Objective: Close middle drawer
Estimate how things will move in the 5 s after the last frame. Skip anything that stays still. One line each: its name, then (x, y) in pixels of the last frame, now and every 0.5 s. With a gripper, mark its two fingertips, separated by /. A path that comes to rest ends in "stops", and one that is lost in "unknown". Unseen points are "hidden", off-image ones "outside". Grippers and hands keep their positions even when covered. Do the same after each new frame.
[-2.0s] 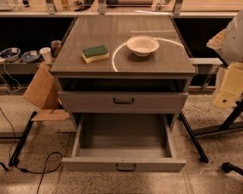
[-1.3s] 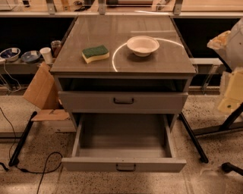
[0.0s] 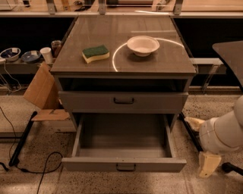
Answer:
robot gripper: (185, 119)/(199, 177) (182, 133)/(196, 188) (186, 128)/(200, 184) (190, 119)/(205, 176) (186, 122)/(202, 178) (177, 136)/(190, 186) (168, 153)/(181, 192) (162, 169)/(169, 192) (157, 183)/(159, 192) (154, 185)/(155, 189) (150, 179)/(151, 184)

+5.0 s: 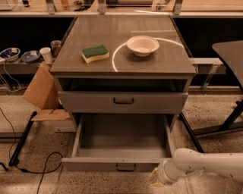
grey drawer with black handle: (124, 139) (124, 139) (124, 138) (124, 137) (124, 136) (124, 131) (124, 127) stops
robot gripper: (150, 179)/(151, 184) (146, 174)/(147, 179) (146, 170)/(147, 176) (146, 168)/(148, 175) (146, 166)/(148, 180) (148, 157)/(150, 189) (150, 151)/(151, 191) (148, 157)/(149, 184) (147, 162)/(148, 175) (146, 163)/(146, 167) (144, 159)/(145, 163)

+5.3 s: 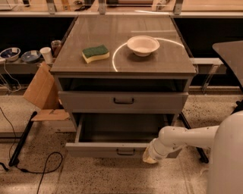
grey drawer with black handle: (124, 128) (124, 126) (124, 126) (124, 125) (124, 121) (124, 117) stops
robot gripper: (143, 156)/(144, 161) (142, 155)/(143, 158) (142, 154)/(142, 159) (142, 152)/(142, 161) (143, 148)/(142, 163) (143, 143)/(142, 166) (141, 146)/(141, 159) (140, 146)/(140, 154) (139, 145)/(139, 149) (138, 143)/(138, 146) (138, 142)/(138, 145)

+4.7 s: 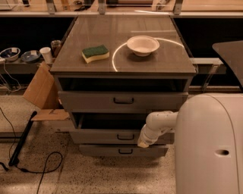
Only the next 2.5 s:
grey drawer with black handle: (124, 116) (124, 116) (124, 116) (124, 114) (124, 109) (124, 109)
robot gripper: (138, 142)/(138, 145) (138, 141)/(138, 144) (137, 141)/(137, 144) (139, 137)/(137, 148) (142, 128)/(137, 158) (145, 129)/(140, 160)

